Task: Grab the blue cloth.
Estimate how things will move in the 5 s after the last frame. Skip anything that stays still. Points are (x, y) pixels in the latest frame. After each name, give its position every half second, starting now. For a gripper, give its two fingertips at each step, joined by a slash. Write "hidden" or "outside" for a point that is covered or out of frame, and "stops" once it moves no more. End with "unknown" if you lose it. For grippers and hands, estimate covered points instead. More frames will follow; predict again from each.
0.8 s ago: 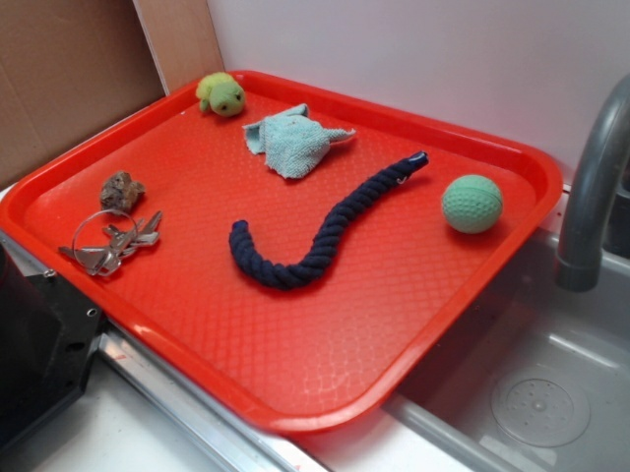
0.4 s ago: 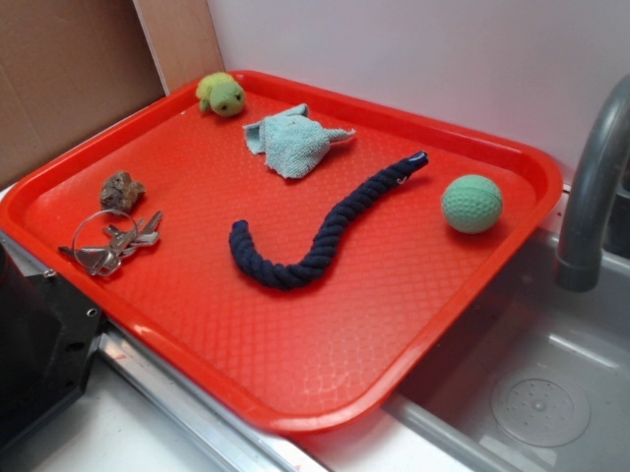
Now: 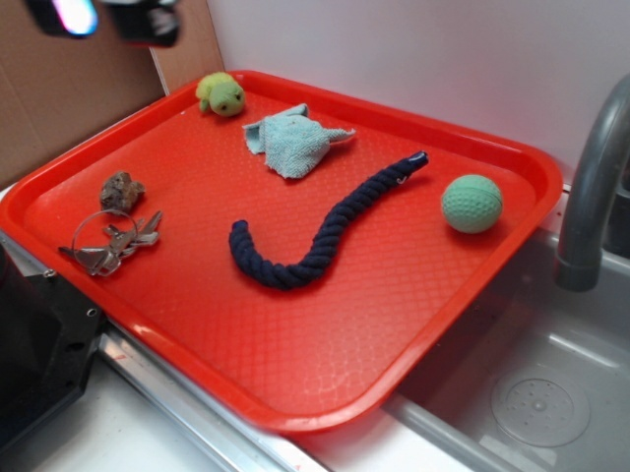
light blue cloth: (292, 141) (292, 141) (294, 145) (294, 147) (281, 139) (262, 150) (256, 167) (255, 179) (256, 182) stops
robot's right gripper: (98, 40)/(166, 44) (235, 94)/(297, 89) (252, 138)/(310, 140) (258, 151)/(290, 153) (247, 119)/(263, 122) (231, 79)/(255, 86) (224, 112)/(278, 128) (234, 145)/(291, 157) (244, 162)/(300, 172) (257, 164)/(288, 170) (238, 147)/(255, 151)

